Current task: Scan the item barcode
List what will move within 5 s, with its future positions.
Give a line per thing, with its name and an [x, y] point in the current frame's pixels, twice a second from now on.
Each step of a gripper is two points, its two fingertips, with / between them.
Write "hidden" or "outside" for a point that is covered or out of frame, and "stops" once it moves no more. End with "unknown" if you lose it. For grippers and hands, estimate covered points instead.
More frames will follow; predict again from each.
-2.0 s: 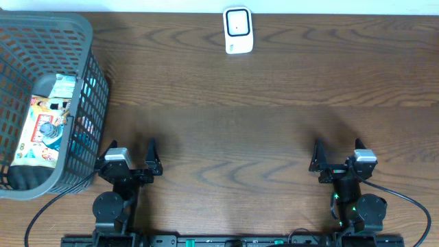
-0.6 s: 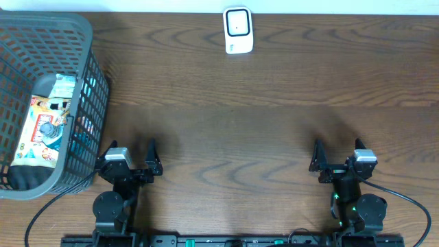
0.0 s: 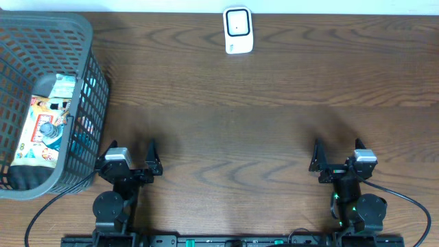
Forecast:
robot's left gripper: [116, 141]/[151, 139] [116, 141]/[151, 139] [116, 141]/[151, 139] [116, 141]/[151, 139] [116, 141]/[151, 139] [114, 142]/[149, 139] [152, 136]/[183, 153] [142, 133]/[182, 167] [87, 59]/[140, 70] [46, 58]/[98, 44] outside

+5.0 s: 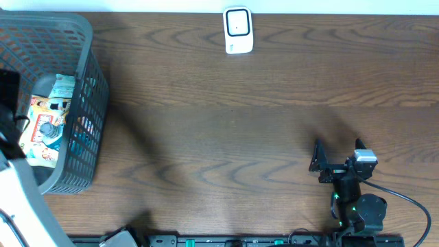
blue mouthwash bottle: [62, 137] [62, 137] [62, 137] [62, 137] [62, 137] [62, 137] [56, 131] [40, 117] [21, 108] [130, 110] [221, 123]
robot's left gripper: outside [41, 134]/[39, 94] [52, 152]/[43, 114] [52, 155]/[45, 122] [63, 158]/[58, 127] [67, 140]/[66, 128] [65, 139]/[65, 128] [37, 125]/[35, 110] [30, 128]/[26, 113] [125, 113]/[131, 101] [220, 125]/[230, 120]

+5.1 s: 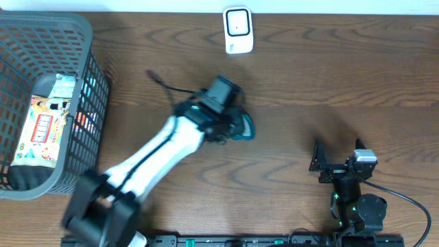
blue mouthwash bottle: [238, 127] [251, 124] [245, 119] [217, 113] [186, 110] stops
robot's left gripper: [232, 128]/[242, 124] [246, 125]/[256, 122] [232, 127]/[248, 122] [208, 144]/[228, 138] [207, 147]/[227, 141] [185, 111]/[223, 107] outside/[22, 73] [31, 141]/[33, 104] [70, 136]/[75, 111] [81, 130]/[86, 117] [84, 128]/[85, 126]

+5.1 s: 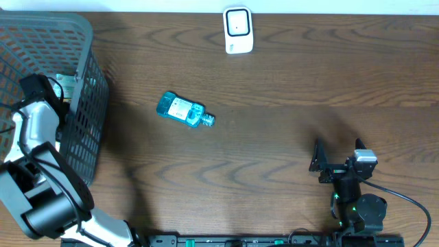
small orange packet: [83, 124] [12, 99] [148, 93] [221, 129] hidden [224, 141] stops
robot's left gripper: [83, 130]/[84, 129] [10, 108]/[11, 106] [161, 102]/[162, 103] [225, 130]/[226, 131] [216, 133]/[218, 137] [219, 85]/[241, 114] [175, 54]/[216, 80] [14, 29]/[78, 9] outside outside [22, 131]/[52, 109]

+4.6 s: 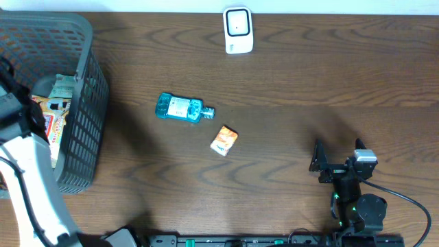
yellow and white snack bag: [43, 132] [43, 132] [43, 132] [43, 132] [43, 131] [44, 130] [44, 130] [44, 130] [44, 129] [36, 123] [2, 86]
robot's left gripper: outside [30, 132]/[60, 112] [40, 139]/[71, 123] [57, 136]/[59, 135] [38, 117]/[40, 116] outside [14, 129]/[47, 111] [37, 137]/[71, 126] [30, 127]/[63, 118] [44, 122]/[46, 122] outside

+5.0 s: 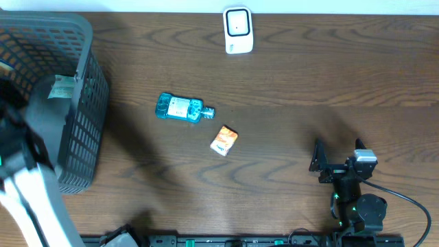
small orange packet: [224, 141] [224, 141] [224, 141] [224, 141] [224, 141] [212, 151] [204, 158] stops
yellow and white snack bag: [2, 86] [38, 56] [137, 85] [221, 108] [244, 111] [239, 118] [231, 121] stops
robot's left gripper: outside [32, 35]/[34, 34] [166, 78]/[168, 79] [235, 109]/[236, 109] [266, 104]/[268, 104] [245, 117]/[247, 117] [221, 114]/[252, 114] [198, 65]/[239, 73] [8, 60]/[55, 31] outside outside/[3, 73]

